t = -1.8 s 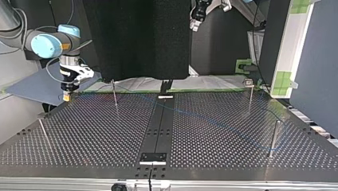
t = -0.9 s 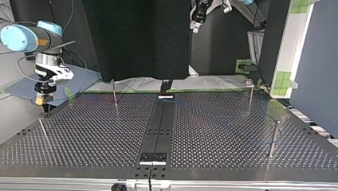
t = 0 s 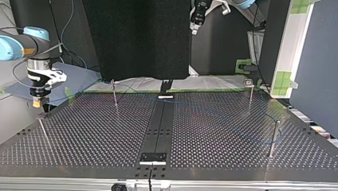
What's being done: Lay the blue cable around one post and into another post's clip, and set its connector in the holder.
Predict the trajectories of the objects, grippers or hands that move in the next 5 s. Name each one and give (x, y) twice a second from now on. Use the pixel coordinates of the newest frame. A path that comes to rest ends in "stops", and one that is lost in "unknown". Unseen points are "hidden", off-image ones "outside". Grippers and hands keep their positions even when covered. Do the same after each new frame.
small cable connector: (39, 106) (46, 108) (40, 110) (38, 113) (40, 115) (42, 115) (43, 114) (44, 113) (44, 114) stops
robot's right gripper: (40, 102) (47, 104) (41, 106) (40, 108) (43, 110) (43, 112) (43, 111) (46, 109) (45, 110) (43, 111) (42, 111)

